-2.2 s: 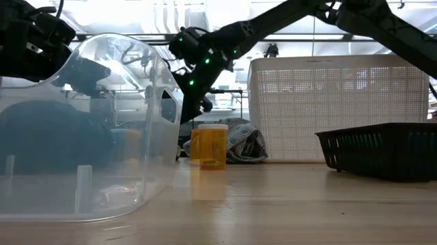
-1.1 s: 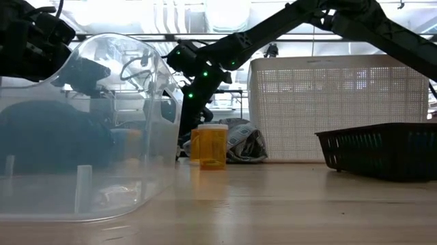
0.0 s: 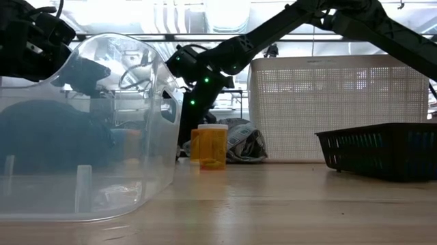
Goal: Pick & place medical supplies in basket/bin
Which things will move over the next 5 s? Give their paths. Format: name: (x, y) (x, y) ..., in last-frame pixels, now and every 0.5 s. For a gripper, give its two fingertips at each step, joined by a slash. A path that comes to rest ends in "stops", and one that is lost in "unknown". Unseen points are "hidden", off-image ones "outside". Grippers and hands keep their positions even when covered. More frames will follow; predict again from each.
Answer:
small amber pill bottle: (201, 147) (201, 147) (205, 147) (205, 147) (205, 147) (205, 147) (209, 147) (217, 148) stops
right gripper: (160, 153)/(178, 153) (168, 156)/(180, 155) (164, 148)/(175, 148) (150, 140)/(167, 141) (149, 141)/(168, 143) (157, 147)/(172, 148) (166, 153)/(176, 153) (169, 151)/(179, 150) (162, 141)/(177, 142) (150, 134)/(171, 136) (139, 124)/(168, 126)

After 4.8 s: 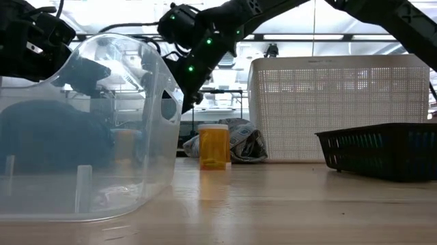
dark green bandage roll: (150, 147) (150, 147) (150, 147) (150, 147) (151, 147) (154, 147) (155, 147) (165, 135) (202, 67) (272, 35) (327, 55)
right gripper: (141, 129)/(168, 131) (136, 117)/(168, 120) (136, 133)/(170, 135) (138, 148)/(171, 148) (141, 154)/(170, 153) (148, 154)/(167, 153) (151, 153)/(166, 152) (161, 138)/(175, 137) (200, 67)/(211, 68) (270, 31)/(280, 33) (325, 52)/(330, 54)

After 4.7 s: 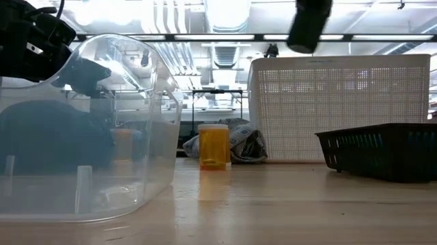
dark green bandage roll: (305, 33) (341, 70) (376, 106) (391, 126) (391, 135) (389, 141) (385, 141) (384, 140) (382, 138) (385, 141) (387, 144)
right gripper: (302, 27)/(312, 29) (339, 68)/(342, 71) (376, 110)/(372, 112) (391, 132)/(384, 133) (391, 139)/(384, 140) (386, 145)/(380, 145) (381, 144)/(372, 144) (374, 125)/(363, 126) (365, 103)/(354, 105) (368, 122)/(358, 123) (369, 132)/(359, 133)

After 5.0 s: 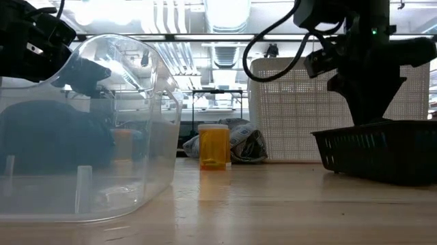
large amber pill bottle: (213, 147) (213, 147) (213, 147) (213, 147) (213, 147) (213, 147) (213, 147) (213, 147) (213, 147) (213, 147) (201, 124)
right gripper: (369, 132)/(359, 133) (314, 104)/(311, 104) (259, 76)/(263, 75) (223, 49)/(227, 52) (198, 32)/(200, 40) (202, 53)/(205, 62) (206, 90)/(209, 95) (204, 124)/(208, 124) (208, 128)/(211, 127) (212, 132)/(213, 130) (203, 108)/(205, 108)

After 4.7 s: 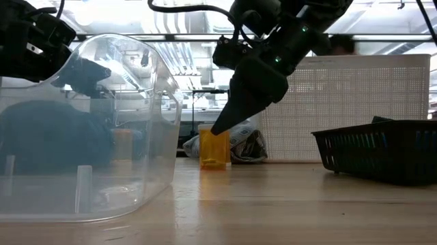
large amber pill bottle: (213, 147) (194, 109) (174, 71) (155, 33) (114, 94) (109, 138) (110, 139) (100, 143) stops
right gripper: (214, 134)/(214, 131) (196, 91)/(198, 93) (178, 48)/(182, 55) (160, 5)/(165, 16) (113, 65)/(121, 72) (105, 109)/(132, 108) (106, 108)/(135, 107) (76, 97)/(124, 100) (145, 25)/(153, 29) (166, 50)/(175, 55) (187, 74)/(197, 80)

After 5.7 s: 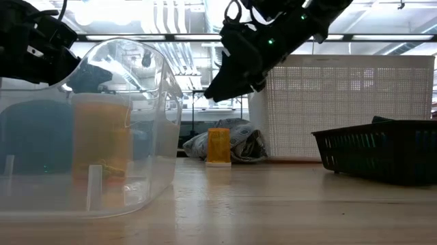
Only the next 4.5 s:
small amber pill bottle: (218, 148) (218, 148) (218, 148) (218, 148) (218, 148) (218, 148) (218, 148) (216, 142) (206, 100) (177, 24)
right gripper: (204, 95)/(216, 101) (189, 58)/(203, 66) (194, 57)/(212, 64) (191, 109)/(211, 108) (198, 129)/(217, 129) (203, 141)/(220, 139) (204, 144)/(220, 141) (202, 138)/(218, 136) (192, 89)/(210, 93) (167, 16)/(188, 20)

